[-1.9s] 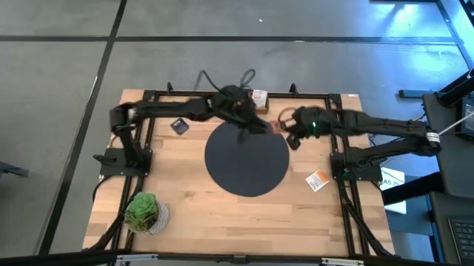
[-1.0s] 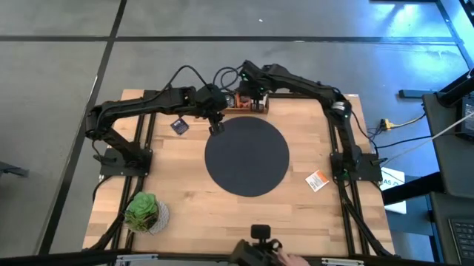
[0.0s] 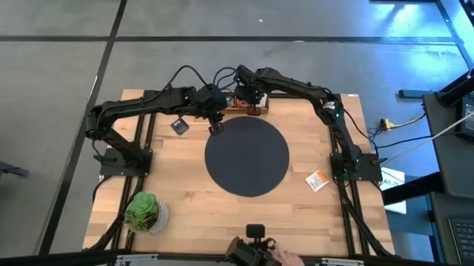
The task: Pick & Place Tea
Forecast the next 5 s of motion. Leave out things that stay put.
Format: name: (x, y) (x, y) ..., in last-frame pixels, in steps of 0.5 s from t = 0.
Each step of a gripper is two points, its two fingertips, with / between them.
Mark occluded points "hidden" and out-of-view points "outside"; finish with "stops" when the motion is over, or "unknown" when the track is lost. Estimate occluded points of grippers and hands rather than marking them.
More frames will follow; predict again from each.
robot's right gripper: (251, 101)/(251, 100) (248, 98)/(249, 94) (245, 89)/(247, 86) (243, 98)/(245, 95) (238, 99)/(240, 96) (235, 92)/(237, 90) (237, 93)/(241, 93) (242, 95)/(246, 94) (251, 102)/(256, 101) (242, 100)/(245, 100) (241, 97)/(244, 96)

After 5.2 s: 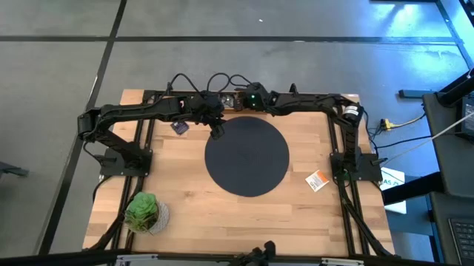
dark purple tea packet: (180, 126) (180, 126) (180, 126) (180, 126) (180, 126) (180, 126) (180, 126) hidden hidden hidden (196, 194)
robot's left gripper: (223, 117)/(225, 121) (223, 117)/(225, 121) (223, 117)/(225, 121) (223, 117)/(225, 121) (223, 115)/(225, 120) (196, 128)/(200, 131) (179, 126)/(184, 128) (179, 137)/(183, 139) (186, 155)/(190, 157) (193, 192)/(197, 194) (203, 198)/(204, 201)
robot's right gripper: (240, 99)/(244, 98) (238, 104)/(242, 104) (243, 104)/(247, 103) (241, 108)/(245, 107) (250, 92)/(254, 91) (269, 96)/(272, 94) (253, 108)/(256, 106) (241, 117)/(244, 114) (238, 126)/(240, 123) (235, 135)/(238, 131) (228, 140)/(230, 136)

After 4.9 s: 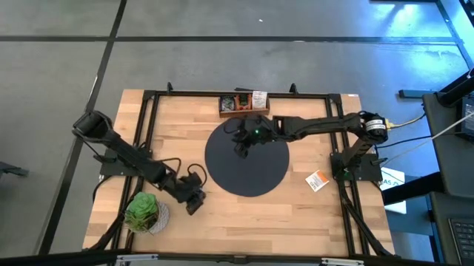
dark purple tea packet: (196, 194) (196, 196) (197, 196) (206, 200) (208, 198) (210, 197) (212, 198) (214, 200) (218, 204) stops
robot's left gripper: (201, 200)/(203, 204) (186, 186)/(188, 190) (190, 191)/(191, 196) (197, 195)/(199, 200) (202, 193)/(203, 198) (204, 193)/(205, 198) (207, 193)/(208, 197) (206, 194)/(207, 199) (211, 200)/(212, 204) stops
robot's right gripper: (232, 140)/(234, 136) (216, 154)/(218, 150) (213, 181)/(216, 178) (214, 194)/(216, 192) (219, 197)/(222, 196) (220, 197)/(223, 195) (219, 199)/(222, 197) (214, 200)/(216, 196) (215, 198)/(217, 194) (224, 205)/(230, 196) (225, 209)/(231, 204)

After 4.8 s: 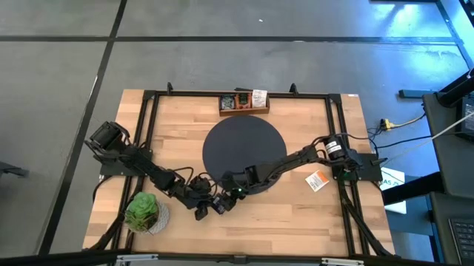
dark purple tea packet: (219, 204) (220, 205) (221, 204) (220, 181) (220, 157) (218, 144) (215, 144) (212, 145) stops
robot's left gripper: (211, 199)/(212, 203) (212, 199)/(213, 203) (211, 192)/(211, 197) (212, 160)/(213, 167) (209, 146)/(210, 156) (208, 144)/(209, 151) (208, 142)/(208, 149) (207, 142)/(208, 149) (208, 144)/(208, 148) stops
robot's right gripper: (225, 209)/(232, 202) (227, 207)/(229, 205) (229, 204)/(229, 203) (240, 164)/(241, 163) (229, 146)/(229, 146) (225, 145)/(225, 145) (222, 148)/(222, 148) (221, 149)/(221, 149) (220, 148)/(220, 148) (219, 151)/(219, 151) (216, 149)/(217, 148)

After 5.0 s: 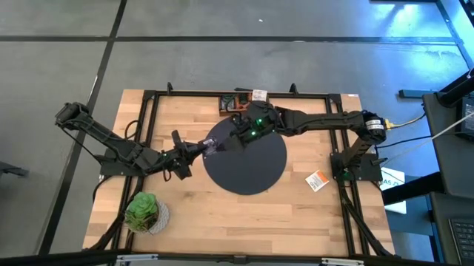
dark purple tea packet: (210, 146) (213, 145) (218, 132) (222, 118) (226, 108) (229, 108) (229, 107) (229, 104) stops
robot's left gripper: (207, 146)/(207, 147) (209, 145)/(209, 146) (217, 128)/(217, 129) (221, 117)/(221, 118) (227, 108)/(227, 108) (228, 107)/(228, 107) (228, 107)/(228, 107) (226, 104)/(226, 106) (220, 104)/(220, 107) stops
robot's right gripper: (216, 149)/(217, 148) (221, 130)/(220, 127) (228, 133)/(226, 128) (225, 100)/(226, 94) (232, 91)/(234, 85) (230, 106)/(231, 99) (231, 102)/(231, 102) (232, 98)/(232, 98) (230, 93)/(230, 93) (230, 103)/(230, 102) (229, 102)/(229, 101)

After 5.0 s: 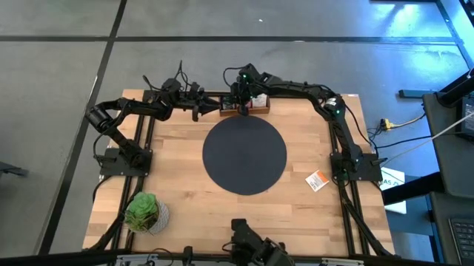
white and orange tea packet: (317, 180) (317, 180) (317, 180) (317, 180) (317, 180) (317, 180) hidden hidden hidden hidden (281, 189)
robot's left gripper: (221, 104)/(220, 107) (221, 104)/(220, 108) (241, 115)/(239, 119) (258, 139)/(257, 144) (266, 152)/(266, 157) stops
robot's right gripper: (229, 102)/(229, 101) (231, 93)/(232, 86) (259, 110)/(262, 105) (287, 155)/(290, 151) (300, 173)/(305, 169) (307, 185)/(312, 182) (297, 190)/(302, 187) (290, 184)/(295, 181) (307, 180)/(313, 176) (301, 186)/(306, 183) (277, 193)/(281, 188)

